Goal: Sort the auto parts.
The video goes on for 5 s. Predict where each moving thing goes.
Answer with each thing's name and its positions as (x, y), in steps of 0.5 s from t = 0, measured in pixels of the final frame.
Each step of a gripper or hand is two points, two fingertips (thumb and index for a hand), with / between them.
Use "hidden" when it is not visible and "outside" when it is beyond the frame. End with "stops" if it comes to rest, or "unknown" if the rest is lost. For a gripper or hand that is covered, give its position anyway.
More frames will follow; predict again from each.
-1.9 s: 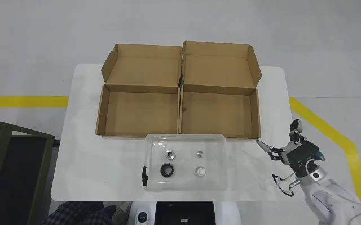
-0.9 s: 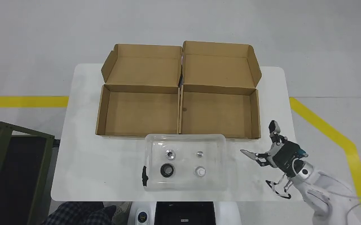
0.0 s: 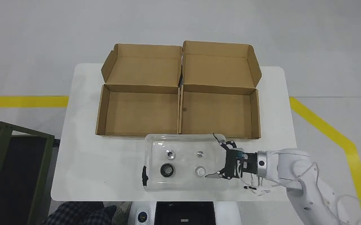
small white bottle: (200, 171) (200, 171) (200, 171) (200, 171) (200, 171) (199, 170) (197, 165) (206, 133) (214, 120) (218, 110) (206, 113)
robot's right gripper: (206, 178)/(211, 135) (206, 185)/(206, 143) (205, 183)/(205, 143) (201, 180)/(200, 150) (197, 179)/(196, 158) (195, 175)/(194, 163) (195, 170)/(194, 157) (203, 138)/(206, 123) (218, 114)/(223, 101) (216, 113)/(222, 100) (201, 116)/(206, 105)

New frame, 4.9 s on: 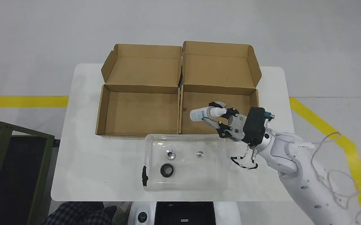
small white bottle: (207, 114) (202, 109) (197, 104) (196, 99) stops
robot's right gripper: (204, 116)/(209, 105) (195, 112)/(201, 102) (192, 105)/(198, 96) (191, 99)/(197, 91) (190, 98)/(196, 89) (186, 106)/(204, 78) (182, 126)/(199, 88) (182, 162)/(193, 121) (188, 178)/(196, 138) (193, 178)/(200, 141) (196, 166)/(200, 142)

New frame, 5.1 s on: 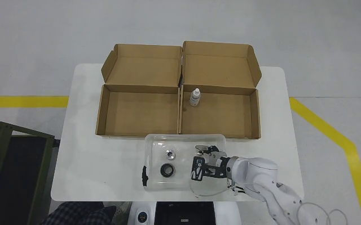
small silver-capped part: (200, 154) (200, 154) (192, 155) (185, 150) (198, 138) (207, 129) (210, 125) (211, 115) (209, 105) (209, 102) (209, 101)
robot's right gripper: (196, 164)/(199, 144) (196, 156)/(197, 152) (189, 157)/(189, 152) (182, 151)/(183, 146) (195, 137)/(197, 132) (209, 130)/(211, 125) (212, 126)/(214, 121) (207, 115)/(210, 111) (203, 104)/(205, 100) (207, 99)/(209, 96) (205, 101)/(207, 98)

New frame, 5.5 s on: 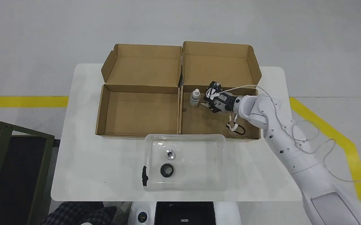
hollow metal cylinder: (170, 155) (170, 155) (170, 155) (170, 155) (170, 155) (170, 155) (170, 155) (170, 155) (170, 154) (168, 152) (168, 145)
robot's right gripper: (201, 104)/(208, 90) (200, 109)/(208, 92) (188, 136)/(194, 116) (174, 159)/(177, 139) (174, 160)/(176, 141) (176, 160)/(177, 142) (171, 159)/(173, 142) (168, 160)/(169, 143) (167, 158)/(167, 148) (164, 156)/(165, 145) (162, 153)/(163, 141)

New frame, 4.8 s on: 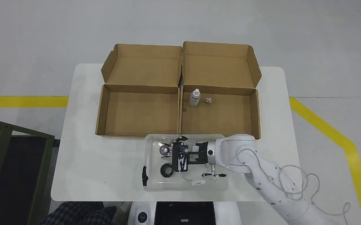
hollow metal cylinder: (165, 150) (172, 136) (190, 126) (204, 117) (194, 121) (179, 119) (169, 111) (164, 103) hidden hidden hidden
white handheld controller: hidden hidden hidden hidden hidden hidden hidden (37, 219) (41, 213) (42, 212) (39, 215)
human hand: outside outside outside outside outside outside outside (51, 215)/(24, 222) (55, 209)/(27, 215) (57, 208)/(29, 213) (53, 210)/(25, 217)
robot's right gripper: (162, 155)/(162, 143) (167, 142)/(169, 128) (189, 124)/(193, 111) (197, 121)/(202, 107) (189, 126)/(193, 112) (172, 124)/(176, 112) (162, 116)/(165, 106) (159, 104)/(162, 95) (159, 102)/(163, 93) (159, 103)/(163, 94) (158, 107)/(163, 94)

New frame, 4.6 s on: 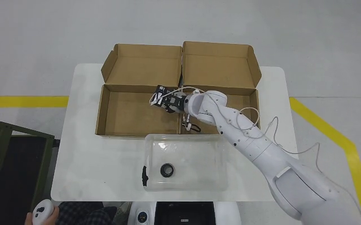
robot's right gripper: (160, 103)/(163, 94) (157, 107)/(162, 92) (148, 112)/(153, 94) (153, 141)/(157, 118) (165, 168)/(166, 141) (171, 179)/(171, 153) (170, 180)/(170, 155) (166, 181)/(166, 156) (164, 178)/(163, 159) (161, 177)/(161, 160) (159, 172)/(160, 153)

